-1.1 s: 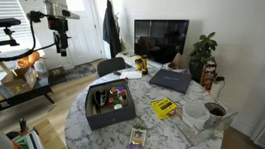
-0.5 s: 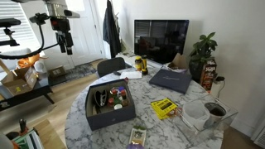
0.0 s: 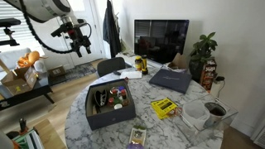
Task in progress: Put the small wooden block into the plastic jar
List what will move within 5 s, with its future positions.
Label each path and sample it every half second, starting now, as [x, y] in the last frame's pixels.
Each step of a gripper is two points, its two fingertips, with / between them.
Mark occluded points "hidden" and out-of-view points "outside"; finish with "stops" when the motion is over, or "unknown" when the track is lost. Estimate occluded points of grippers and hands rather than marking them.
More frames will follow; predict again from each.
small wooden block: hidden hidden hidden hidden hidden hidden hidden [111, 74] [120, 71] [142, 70] [160, 73]
gripper: [90, 53]/[82, 57] [99, 56]/[91, 61] [102, 62]/[92, 67] [108, 78]/[98, 82] [110, 79]/[101, 82] [113, 87]/[104, 89] [108, 90]/[105, 91] [111, 77]/[108, 78] [118, 69]/[115, 70] [145, 69]/[142, 69] [167, 81]/[163, 80]

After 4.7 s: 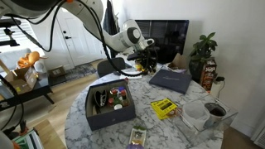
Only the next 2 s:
small wooden block: [151, 71] [165, 74] [178, 83] [190, 99] [202, 115]
gripper: [155, 72]/[152, 72] [166, 80]/[163, 80] [189, 81]/[185, 81] [202, 100]/[199, 99] [205, 105]/[200, 103]

